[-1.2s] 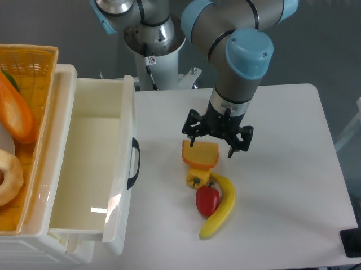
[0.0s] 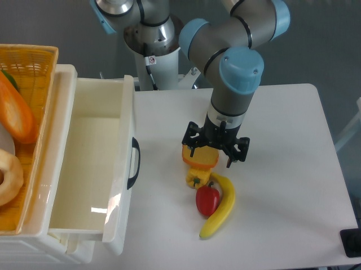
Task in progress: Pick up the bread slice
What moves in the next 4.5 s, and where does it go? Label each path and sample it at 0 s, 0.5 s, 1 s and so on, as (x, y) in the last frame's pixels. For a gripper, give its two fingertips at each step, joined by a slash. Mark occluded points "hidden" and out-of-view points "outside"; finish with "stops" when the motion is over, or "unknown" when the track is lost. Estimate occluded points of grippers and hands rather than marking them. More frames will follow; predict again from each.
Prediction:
bread slice: (200, 154) (200, 154) (200, 154) (200, 154) (200, 154) (200, 154) (198, 154) (194, 154) (188, 153) (184, 151)
gripper: (227, 164)/(194, 153) (222, 168)/(193, 152) (220, 168)/(198, 146) (224, 168)/(203, 147) (224, 167)/(204, 146) (222, 167)/(202, 146) (210, 157)/(210, 157) (211, 155)/(211, 155) (200, 147)/(200, 147) (197, 140)/(197, 140)

